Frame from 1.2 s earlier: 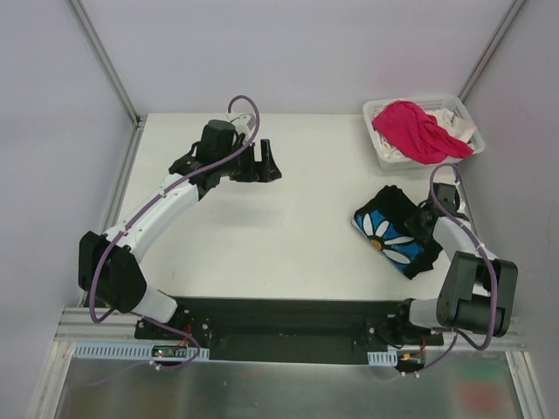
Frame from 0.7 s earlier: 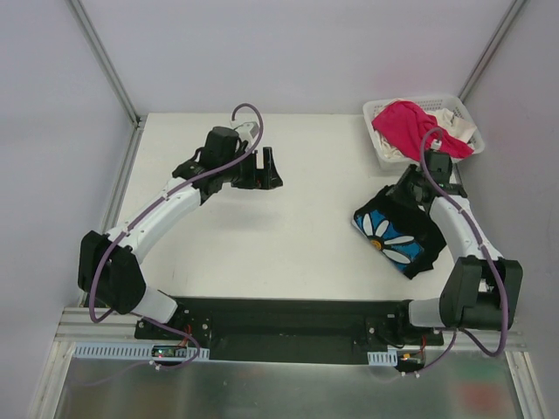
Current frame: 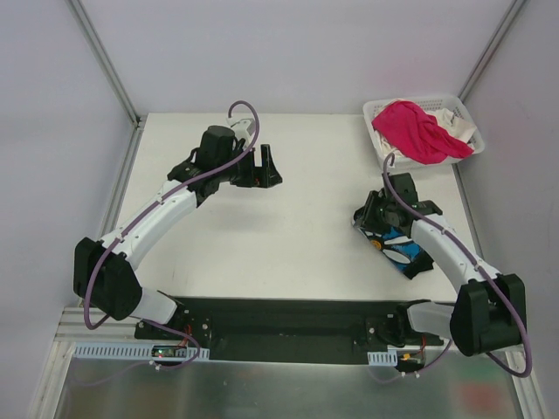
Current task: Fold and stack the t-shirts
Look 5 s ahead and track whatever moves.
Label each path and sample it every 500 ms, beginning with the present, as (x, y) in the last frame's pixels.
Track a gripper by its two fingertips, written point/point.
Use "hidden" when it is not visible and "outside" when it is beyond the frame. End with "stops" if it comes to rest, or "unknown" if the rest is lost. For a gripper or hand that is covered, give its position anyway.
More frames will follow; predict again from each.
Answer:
black t-shirt with blue daisy print: (398, 231) (398, 231) (400, 230) (415, 230) (431, 232) (441, 234) stops
robot's left gripper: (259, 177)/(281, 179) (259, 176)/(281, 178) (258, 174)/(280, 175) (258, 170)/(280, 172) (257, 170)/(280, 172) (258, 170)/(280, 172) (257, 170)/(280, 172) (256, 171)/(278, 173) (251, 176)/(274, 178) (245, 183)/(268, 188) (209, 181)/(236, 179)
robot's right gripper: (355, 225)/(361, 227) (350, 234)/(357, 237) (348, 228)/(354, 230) (368, 218)/(374, 221) (390, 211)/(395, 215) (398, 208)/(403, 213) (395, 194)/(396, 194) (418, 190)/(419, 192) (368, 173)/(383, 181) (337, 196)/(358, 197) (341, 190)/(368, 188)

